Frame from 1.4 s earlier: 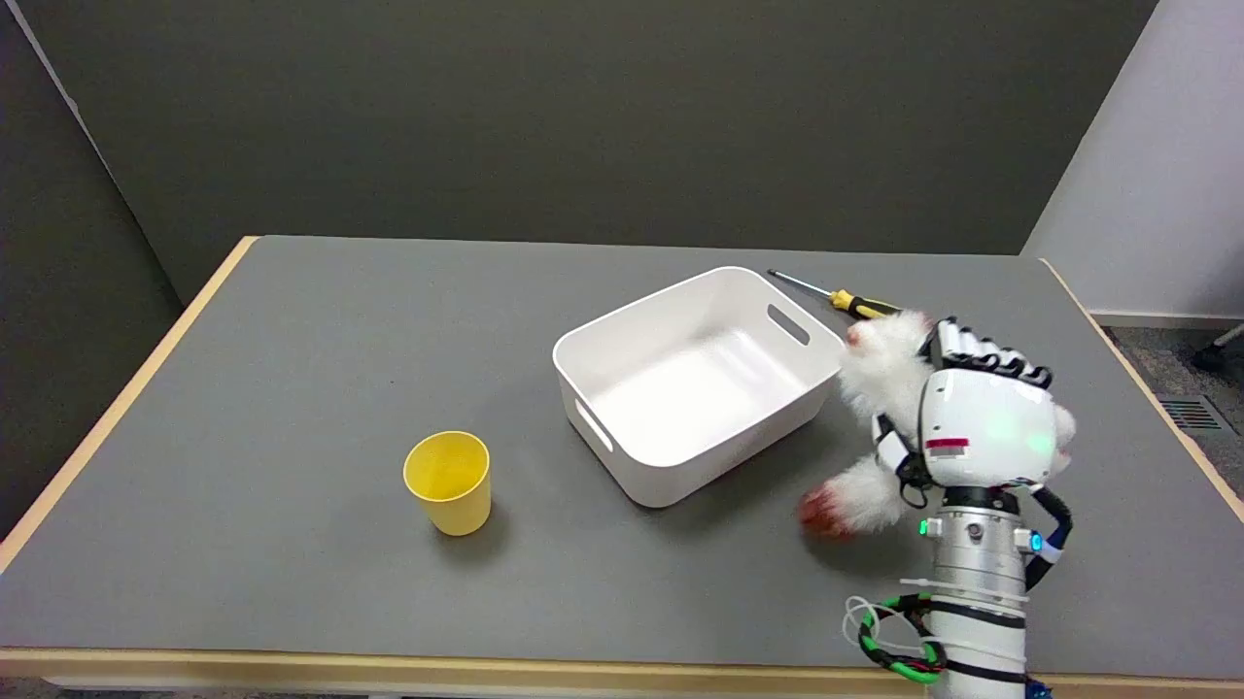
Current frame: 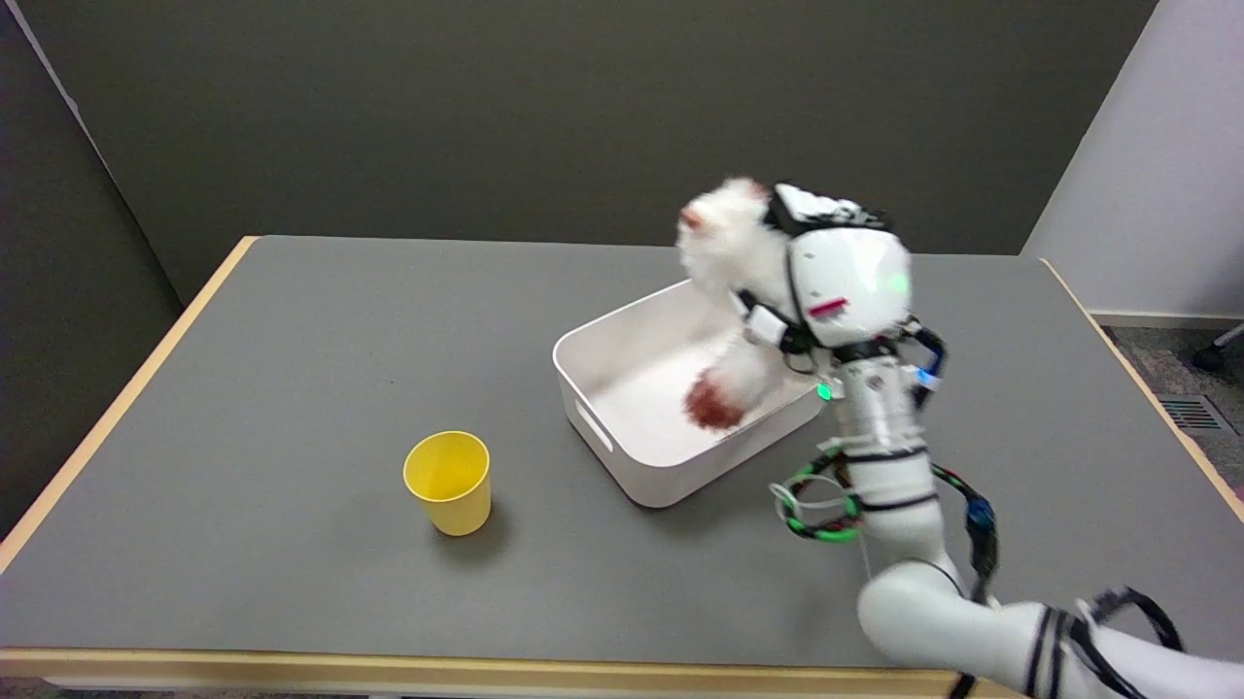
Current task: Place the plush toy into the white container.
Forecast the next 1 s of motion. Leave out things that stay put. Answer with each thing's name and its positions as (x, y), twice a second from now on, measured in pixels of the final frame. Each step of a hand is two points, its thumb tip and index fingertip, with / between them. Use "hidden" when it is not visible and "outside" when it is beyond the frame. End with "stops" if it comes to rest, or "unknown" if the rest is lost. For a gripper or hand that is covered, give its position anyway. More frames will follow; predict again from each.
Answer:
white fluffy plush toy: (764, 301) (673, 311) (698, 353)
white robot hand: (741, 295)/(774, 190) (654, 286)/(679, 197) (691, 284)/(727, 202)

